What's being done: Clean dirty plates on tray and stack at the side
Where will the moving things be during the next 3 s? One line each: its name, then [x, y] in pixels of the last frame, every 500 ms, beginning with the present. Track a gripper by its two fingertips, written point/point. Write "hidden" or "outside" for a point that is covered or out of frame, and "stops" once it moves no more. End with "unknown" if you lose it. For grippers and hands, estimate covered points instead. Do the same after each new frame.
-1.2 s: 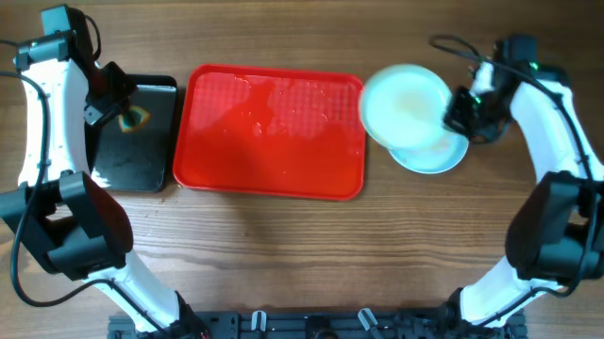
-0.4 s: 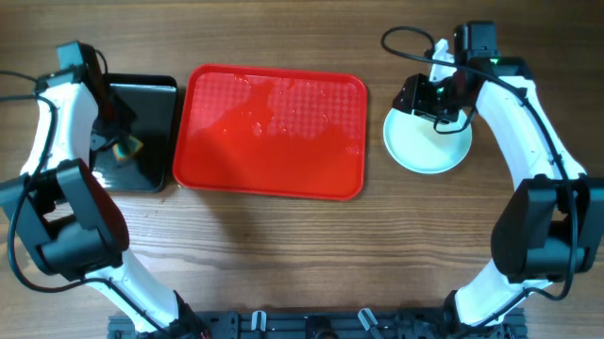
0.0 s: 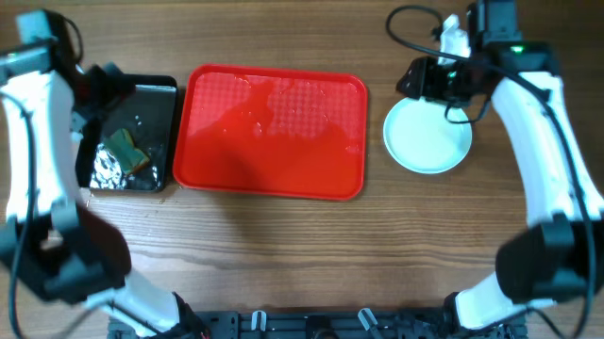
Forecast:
robot's left gripper: [90, 126]/[129, 93] [81, 107]/[120, 69] [82, 107]/[121, 69] [82, 107]/[121, 69] [69, 83]/[113, 49] [127, 172]/[178, 162] [136, 180]/[185, 173]
robot's right gripper: [399, 84]/[422, 90] [488, 94]/[536, 120] [448, 152]/[503, 152] [431, 172]/[479, 171] stops

